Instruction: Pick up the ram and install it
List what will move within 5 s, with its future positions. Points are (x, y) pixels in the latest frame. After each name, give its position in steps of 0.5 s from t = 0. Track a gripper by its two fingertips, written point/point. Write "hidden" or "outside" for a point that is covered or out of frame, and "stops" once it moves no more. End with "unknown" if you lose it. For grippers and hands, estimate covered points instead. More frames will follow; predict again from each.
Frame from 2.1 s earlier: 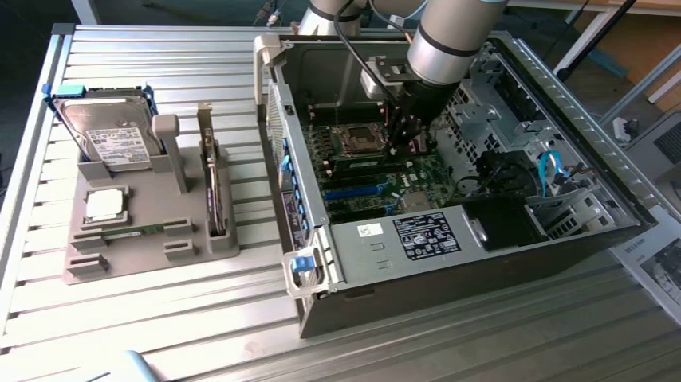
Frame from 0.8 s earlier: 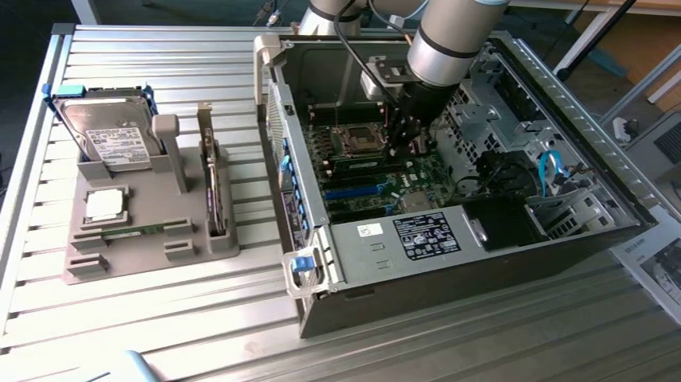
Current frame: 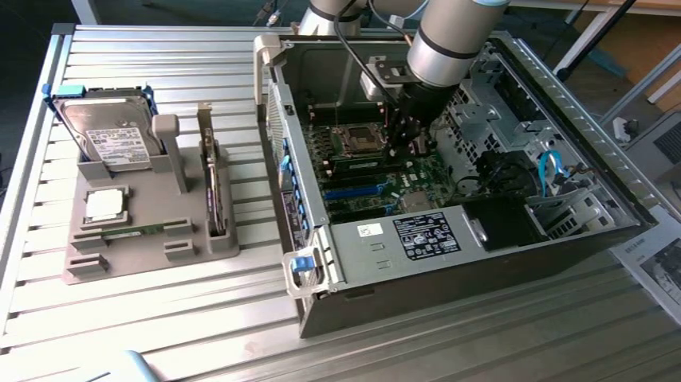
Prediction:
gripper: (387, 210)/(387, 211) (387, 210)/(387, 211) (386, 212)/(386, 212) (385, 212)/(386, 213) (385, 212)/(386, 213) (385, 210)/(386, 217) (385, 209)/(386, 217) (386, 206)/(387, 214) (387, 201)/(388, 209) (389, 195)/(390, 203) (389, 193)/(391, 200)

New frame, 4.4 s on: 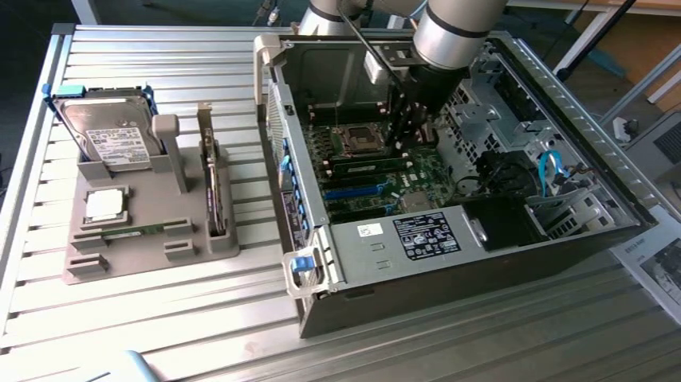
gripper: (388, 196)/(390, 204) (389, 193)/(391, 201) (391, 188)/(392, 196) (393, 181)/(395, 189) (396, 174)/(397, 181) (397, 169)/(399, 177) stops

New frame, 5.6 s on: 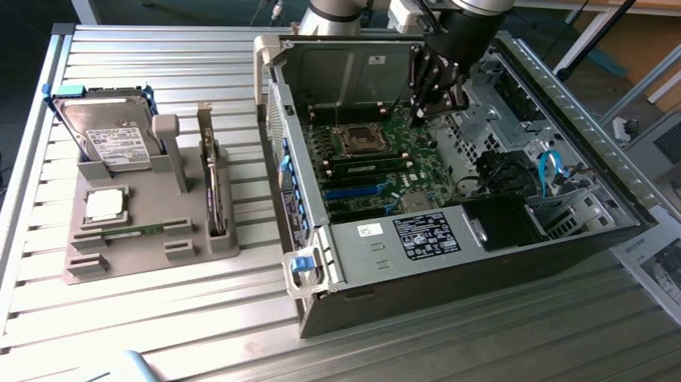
gripper: (404, 172)/(404, 172) (412, 173)/(412, 173) (417, 173)/(417, 173) (423, 173)/(423, 174) (427, 174)/(427, 174) (427, 174)/(427, 174) (425, 179)/(425, 179) (423, 184)/(423, 184) (421, 190)/(421, 190) stops

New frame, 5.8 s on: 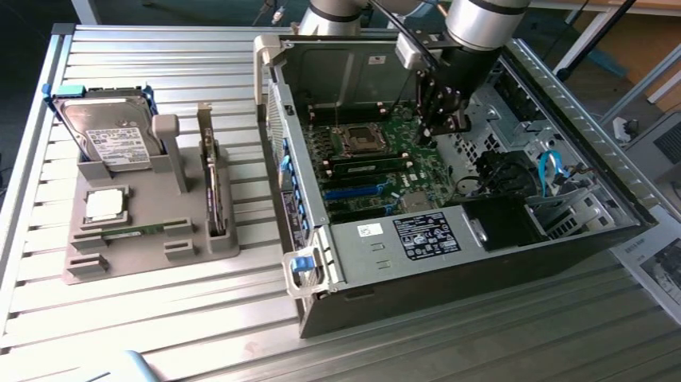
gripper: (420, 192)/(420, 192) (418, 198)/(418, 198) (417, 203)/(417, 203) (415, 207)/(415, 207) stops

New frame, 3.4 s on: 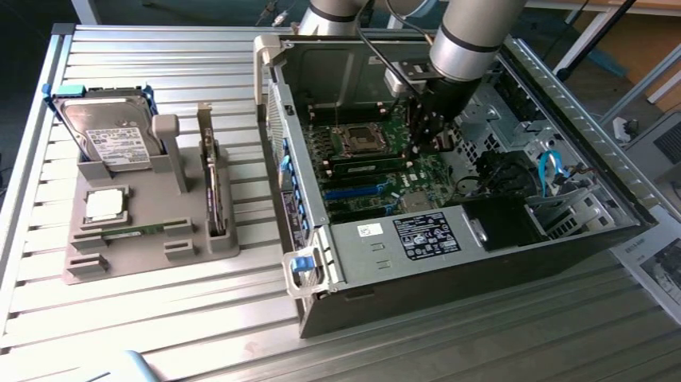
gripper: (413, 211)/(413, 211) (414, 209)/(414, 209) (414, 209)/(414, 209) (413, 211)/(413, 211) (413, 211)/(413, 212) (412, 212)/(413, 212) (413, 212)/(413, 212) (414, 206)/(414, 207) (414, 205)/(414, 206) (403, 200)/(403, 200) (399, 200)/(399, 200)

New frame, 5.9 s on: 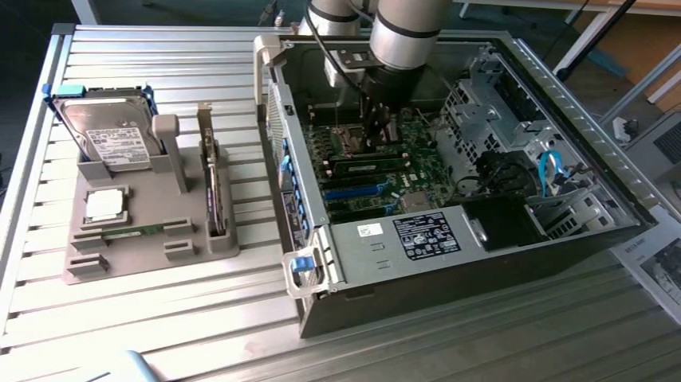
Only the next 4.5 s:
gripper: (365, 199)/(365, 199) (363, 199)/(363, 199) (364, 205)/(364, 205) (364, 206)/(364, 206) stops

